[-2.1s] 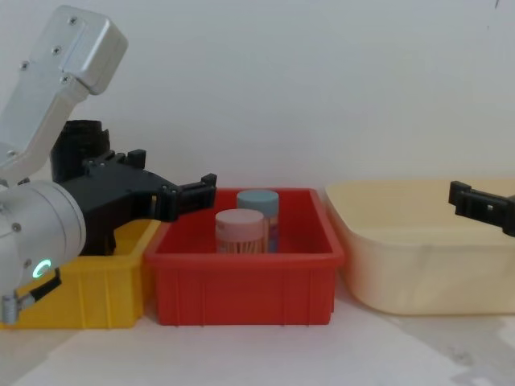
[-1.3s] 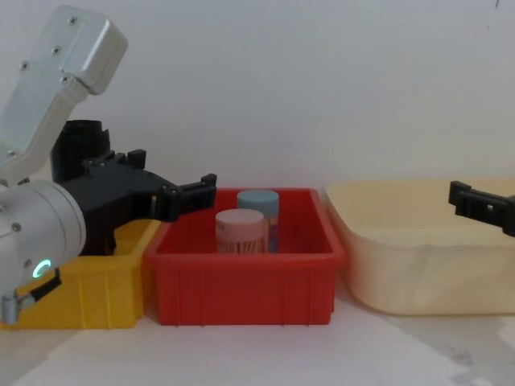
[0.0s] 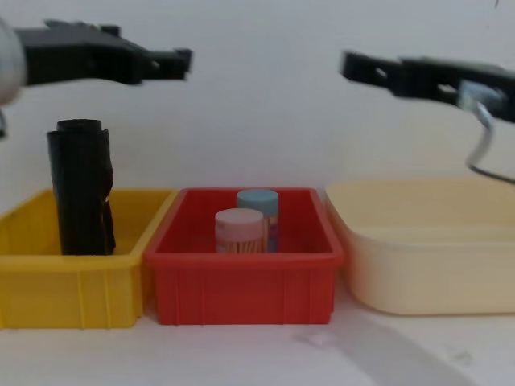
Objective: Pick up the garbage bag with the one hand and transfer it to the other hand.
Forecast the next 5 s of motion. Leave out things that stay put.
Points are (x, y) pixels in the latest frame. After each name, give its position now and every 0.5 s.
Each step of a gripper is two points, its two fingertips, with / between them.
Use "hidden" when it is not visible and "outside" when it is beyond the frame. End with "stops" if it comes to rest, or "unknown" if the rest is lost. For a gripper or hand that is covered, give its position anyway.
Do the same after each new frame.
left gripper: (184, 67)/(191, 60) (55, 62)/(67, 59) (41, 94)/(54, 90) (67, 122)/(82, 118) (74, 147)/(89, 142) (79, 166)/(91, 159) (100, 163)/(107, 157) (117, 164)/(115, 159) (130, 165)/(121, 161) stops
right gripper: (347, 67)/(342, 64) (199, 43)/(203, 43) (154, 92)/(160, 92) (150, 129)/(156, 128) (168, 155)/(175, 154) (186, 178)/(193, 176) (191, 192)/(198, 190) (187, 198)/(195, 195) (185, 203)/(193, 200) (189, 207)/(197, 203) (195, 214)/(202, 210)

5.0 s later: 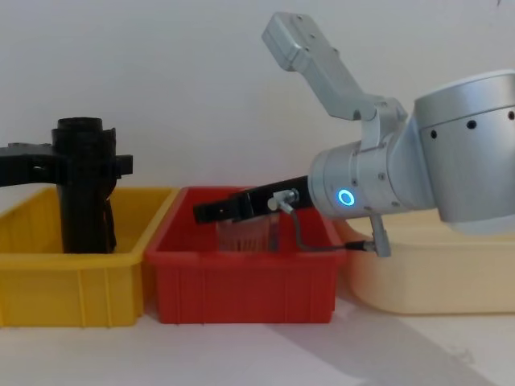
black garbage bag roll: (84, 211) (84, 211) (84, 211) (84, 186) (84, 161) (98, 88) (167, 18) (263, 6) (354, 5) (390, 5) (399, 5)
pink-lidded toothpick jar: (241, 252) (241, 252) (241, 252) (238, 227) (236, 202) (249, 126) (327, 39) (439, 25) (507, 82) (486, 236) (486, 236)
left gripper: (131, 165)/(122, 161) (131, 165)/(122, 161) (126, 162)/(119, 161) (123, 138)/(117, 137) (120, 114)/(114, 114) (133, 43)/(126, 44) outside outside outside outside outside
right gripper: (195, 214)/(202, 210) (200, 229)/(208, 223) (209, 232)/(213, 228) (208, 206)/(212, 202) (206, 179)/(211, 177) (221, 102)/(226, 103) (299, 7)/(303, 10) (412, 0)/(414, 0) (481, 60)/(484, 58) (484, 101)/(488, 99) (463, 57)/(466, 55)

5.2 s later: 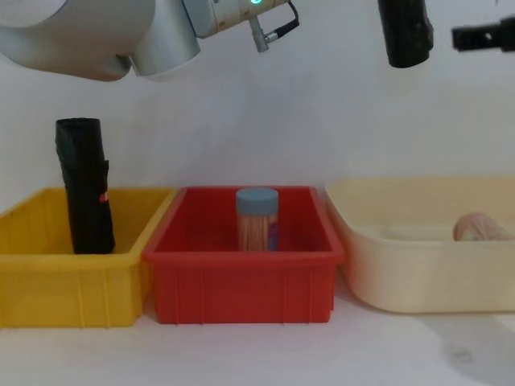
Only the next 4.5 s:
black garbage bag roll: (402, 5) (404, 5) (405, 5) (404, 5) (394, 5) (391, 5) (407, 5) (462, 4) (500, 99) (509, 193)
right gripper: (454, 39)/(457, 38) (419, 30)/(423, 30) (384, 20)/(390, 22) (358, 12)/(364, 14) (364, 5)/(369, 9) (361, 5)/(366, 9) (377, 5)/(381, 9) (432, 3)/(436, 6) (478, 7)/(482, 6) (495, 12)/(499, 8)

